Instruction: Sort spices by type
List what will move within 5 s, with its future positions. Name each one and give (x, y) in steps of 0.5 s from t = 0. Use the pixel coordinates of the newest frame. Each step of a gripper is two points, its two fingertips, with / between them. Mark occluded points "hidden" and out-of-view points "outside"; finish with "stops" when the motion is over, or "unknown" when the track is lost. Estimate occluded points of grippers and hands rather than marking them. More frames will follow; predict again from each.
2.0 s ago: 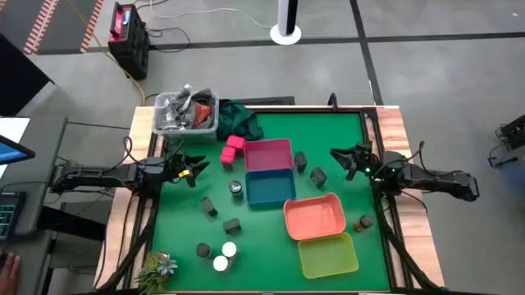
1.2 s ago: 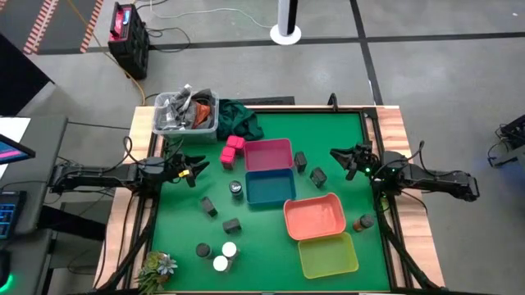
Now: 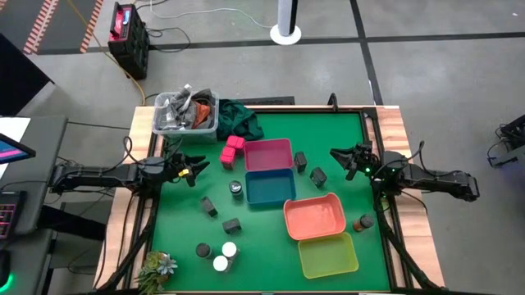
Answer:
robot's left gripper: (206, 158)/(209, 163) (204, 149)/(206, 150) (199, 128)/(203, 132) (205, 133)/(210, 139) (209, 134)/(214, 140) (219, 160)/(224, 166) (220, 177)/(224, 188) (234, 177)/(236, 193) (239, 181)/(240, 197) (241, 184)/(240, 194) (235, 174)/(236, 184)
robot's right gripper: (330, 153)/(331, 150) (330, 152)/(331, 150) (347, 134)/(345, 132) (316, 127)/(318, 125) (289, 103)/(291, 102) (287, 143)/(289, 138) (293, 153)/(298, 141) (296, 159)/(303, 146) (303, 161)/(311, 148) (310, 156)/(319, 144) (311, 153)/(321, 140)

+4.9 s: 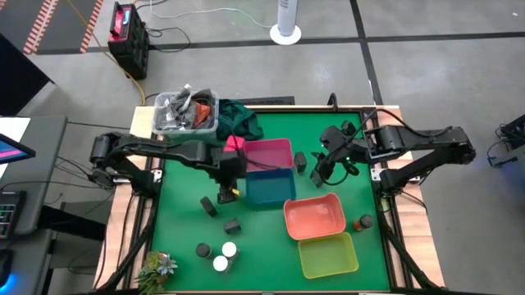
black-lidded spice jar with white label: (235, 188) (244, 171) (255, 160) stops
robot's left gripper: (235, 179)/(236, 189) (244, 156)/(246, 164) (257, 144)/(260, 152) (252, 145)/(255, 154) (255, 135)/(259, 149) (216, 179)/(218, 194) (197, 232)/(196, 251) (206, 242)/(205, 260) (206, 243)/(204, 261) (207, 247)/(206, 259) (200, 232)/(200, 244)
robot's right gripper: (311, 154)/(321, 141) (311, 153)/(320, 141) (307, 148)/(317, 137) (307, 148)/(317, 136) (307, 146)/(317, 134) (328, 173)/(335, 160) (319, 162)/(327, 149) (317, 156)/(325, 143) stops

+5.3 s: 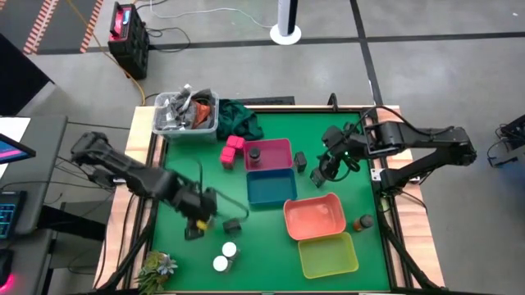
black-lidded dark spice jar: (208, 221) (235, 192) (262, 163) (272, 152) stops
robot's left gripper: (206, 212)/(206, 223) (238, 169)/(240, 179) (267, 144)/(269, 153) (266, 148)/(266, 157) (266, 144)/(268, 158) (264, 129)/(267, 142) (248, 136)/(252, 148) (244, 136)/(250, 148) (244, 135)/(249, 147) (244, 133)/(249, 145) (236, 131)/(241, 143)
robot's right gripper: (317, 159)/(325, 146) (316, 164)/(325, 153) (317, 167)/(327, 158) (316, 164)/(327, 155) (316, 163)/(327, 154) (337, 193)/(346, 182) (363, 224)/(373, 212) (366, 230)/(377, 217) (363, 229)/(375, 217) (363, 227)/(361, 209) (371, 222)/(363, 205)

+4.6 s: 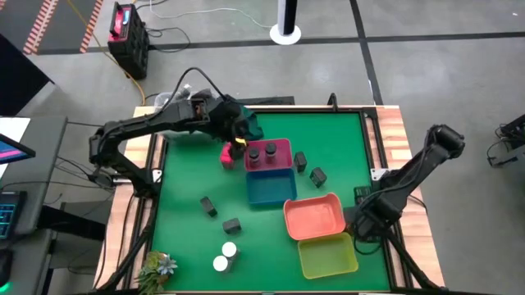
red spice jar with black lid: hidden (354, 226) (352, 226) (348, 226) (338, 210) (327, 189) (312, 165) (284, 128) (270, 117) stops
robot's left gripper: (243, 132)/(248, 144) (235, 131)/(240, 143) (235, 132)/(240, 144) (232, 134)/(237, 146) (233, 134)/(237, 146) (253, 139)/(256, 152) (268, 133)/(269, 150) (268, 127)/(268, 144) (269, 130)/(263, 142) (269, 126)/(262, 135) (272, 125)/(263, 132)
robot's right gripper: (364, 225)/(361, 207) (371, 223)/(361, 207) (368, 225)/(359, 209) (363, 229)/(357, 216) (360, 222)/(358, 209) (347, 202)/(351, 191) (311, 178)/(318, 177) (275, 133)/(281, 141) (260, 125)/(264, 134) stops

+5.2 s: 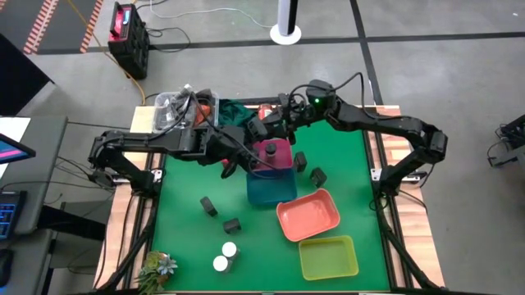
red spice jar with black lid: (266, 117) (265, 119) (268, 127) (270, 134) (270, 136) (271, 142) (274, 155) (277, 158) stops
robot's left gripper: (272, 126)/(264, 133) (272, 129)/(266, 135) (273, 130)/(268, 138) (273, 130)/(269, 139) (271, 134)/(268, 144) (273, 135)/(271, 145) (272, 135)/(272, 142) (262, 136)/(263, 143) (248, 140)/(251, 146) (229, 135)/(234, 140) (216, 132)/(225, 140)
robot's right gripper: (258, 125)/(261, 136) (259, 127)/(262, 138) (260, 122)/(264, 136) (266, 117)/(271, 129) (278, 105)/(283, 115) (294, 100)/(300, 109) (295, 121)/(302, 126) (293, 145)/(304, 143) (287, 162)/(299, 154) (276, 161)/(287, 150) (274, 162)/(285, 150)

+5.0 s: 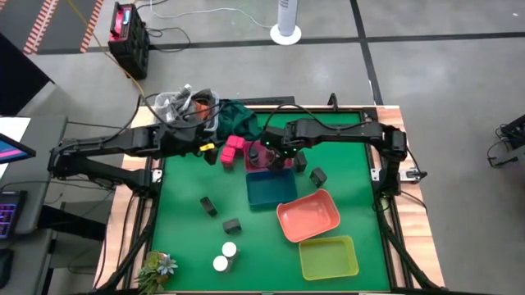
red spice jar with black lid: (277, 161) (277, 161) (278, 161) (279, 161) (280, 155) (281, 147) (278, 137) (269, 128) (263, 123) stops
robot's left gripper: (216, 132)/(225, 140) (215, 133)/(224, 141) (215, 133)/(225, 141) (220, 137)/(228, 145) (231, 131)/(238, 140) (235, 129)/(242, 140) (249, 133)/(255, 148) (255, 127)/(261, 142) (256, 116)/(263, 134) (255, 115)/(263, 133) (255, 115)/(261, 129)
robot's right gripper: (274, 162)/(285, 150) (275, 164)/(286, 153) (271, 165)/(280, 154) (275, 161)/(282, 153) (282, 156)/(289, 148) (285, 146)/(293, 139) (281, 130)/(287, 128) (273, 121)/(276, 122) (272, 114)/(273, 117) stops

